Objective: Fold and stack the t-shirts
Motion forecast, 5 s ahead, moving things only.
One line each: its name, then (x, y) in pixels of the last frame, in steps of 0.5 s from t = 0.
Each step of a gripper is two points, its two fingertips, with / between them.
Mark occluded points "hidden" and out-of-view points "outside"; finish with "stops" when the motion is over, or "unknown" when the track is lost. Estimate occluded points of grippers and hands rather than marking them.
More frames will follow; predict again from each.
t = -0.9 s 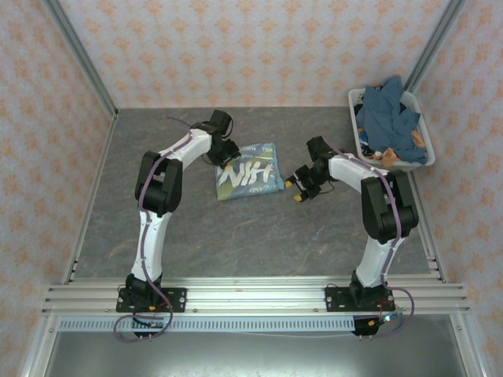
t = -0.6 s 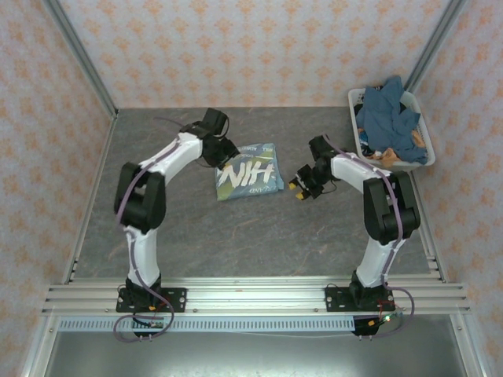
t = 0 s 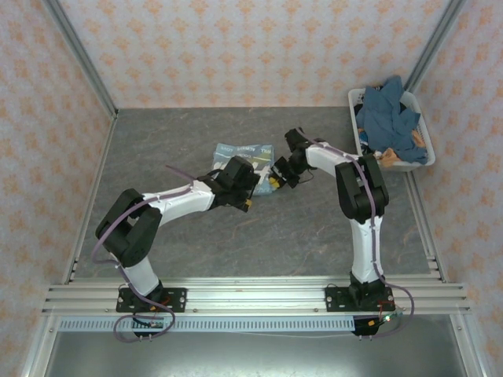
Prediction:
folded blue printed t-shirt: (244, 169) (239, 168) (237, 163) (174, 140) (158, 132) stops
robot's left gripper: (249, 200)/(256, 182) (252, 201)/(256, 185) (256, 184)/(256, 184) (189, 154)/(189, 154) (173, 150)/(173, 149) (158, 151)/(173, 128) (125, 187)/(147, 163) (126, 205)/(155, 194) (136, 185)/(163, 176) (145, 182)/(172, 176) (145, 177)/(173, 172)
robot's right gripper: (271, 183)/(271, 184) (279, 177)/(286, 184) (290, 190)/(295, 196) (297, 193)/(303, 199) (298, 195)/(304, 202) (291, 147)/(304, 166) (318, 138)/(338, 158) (353, 190)/(381, 201) (353, 180)/(379, 191) (350, 173)/(375, 183) (346, 172)/(372, 181)

